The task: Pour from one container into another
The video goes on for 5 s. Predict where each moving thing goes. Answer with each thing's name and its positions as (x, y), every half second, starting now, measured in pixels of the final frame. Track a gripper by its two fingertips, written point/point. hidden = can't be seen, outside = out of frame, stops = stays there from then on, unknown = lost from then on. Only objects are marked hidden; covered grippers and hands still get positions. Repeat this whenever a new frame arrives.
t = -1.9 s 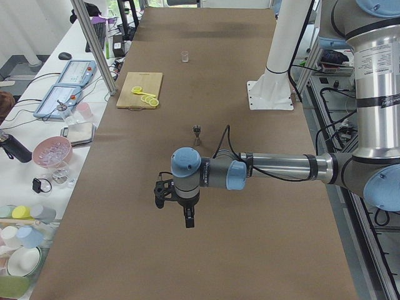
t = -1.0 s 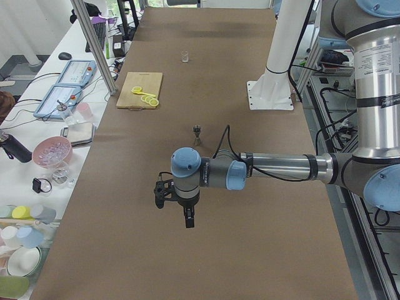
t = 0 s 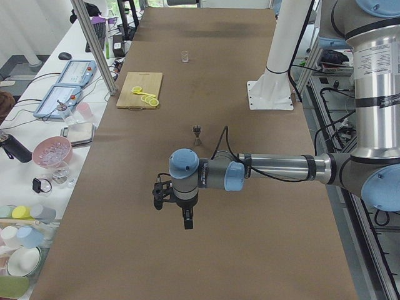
robot's left gripper: (188, 225)/(187, 203) (188, 224)/(187, 202) (185, 222)/(184, 200) (178, 205)/(177, 184) (182, 172)/(182, 154) (195, 135)/(193, 120) (209, 120)/(206, 107) (222, 124)/(218, 110) (228, 128)/(224, 114) (218, 126)/(216, 113) (208, 131)/(206, 118)
robot's right gripper: (199, 5)/(199, 0) (198, 5)/(198, 1) (195, 7)/(193, 3) (192, 11)/(188, 7) (192, 14)/(185, 10) (193, 21)/(184, 16) (196, 27)/(186, 22) (194, 33)/(184, 29) (191, 38)/(180, 36) (194, 39)/(183, 37) (197, 39)/(186, 38)

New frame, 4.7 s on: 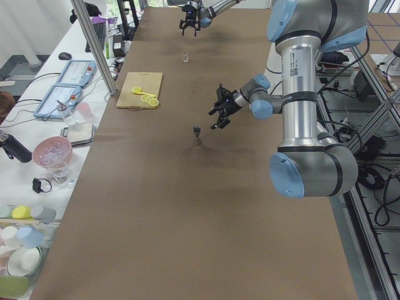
robot's left gripper: (213, 127)/(211, 114) (207, 131)/(205, 118) (206, 134)/(205, 121) (206, 139)/(204, 126) (203, 141)/(202, 129) (202, 140)/(201, 128) (200, 140)/(199, 129) (197, 141)/(196, 130) (195, 142)/(194, 132) (194, 141)/(193, 133) (193, 140)/(193, 135)
robot's right gripper: (196, 39)/(184, 37) (197, 39)/(185, 38) (196, 46)/(185, 44) (196, 53)/(185, 51) (194, 55)/(182, 53) (193, 56)/(182, 54) (193, 57)/(182, 56) (193, 58)/(182, 57) stops

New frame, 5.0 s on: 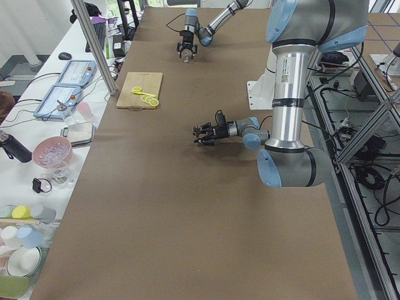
metal jigger: (197, 136) (193, 128) (189, 119) (188, 111) (190, 103) (192, 94) (194, 85) (199, 82) (204, 79) stops
small clear glass beaker: (185, 57) (185, 57) (186, 57) (186, 57) (182, 52) (178, 48) (174, 43) (175, 38) (176, 34) (177, 31) (180, 30)
robot's left gripper: (194, 141)/(193, 135) (190, 135)/(190, 132) (186, 122)/(186, 119) (184, 109)/(185, 107) (180, 94)/(182, 92) (183, 90)/(186, 89) (190, 87)/(193, 86) (195, 83)/(197, 81) (203, 80)/(206, 79) stops
robot's right gripper: (193, 61)/(182, 60) (192, 62)/(182, 60) (191, 62)/(183, 61) (190, 62)/(184, 62) (188, 59)/(182, 58) (184, 53)/(178, 52) (178, 49)/(172, 48) (177, 45)/(171, 43) (179, 40)/(173, 38) (181, 38)/(174, 36) (182, 37)/(176, 35)

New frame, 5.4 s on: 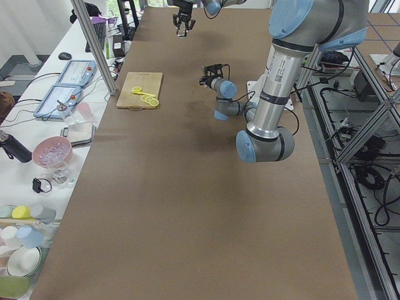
small clear glass beaker: (181, 30) (189, 37) (196, 44) (198, 49) (198, 52) (198, 55) stops
robot's right gripper: (185, 38)/(178, 36) (195, 45)/(188, 43) (202, 52)/(194, 51) (203, 56)/(195, 55) (204, 59)/(196, 58) (203, 62)/(195, 61) stops

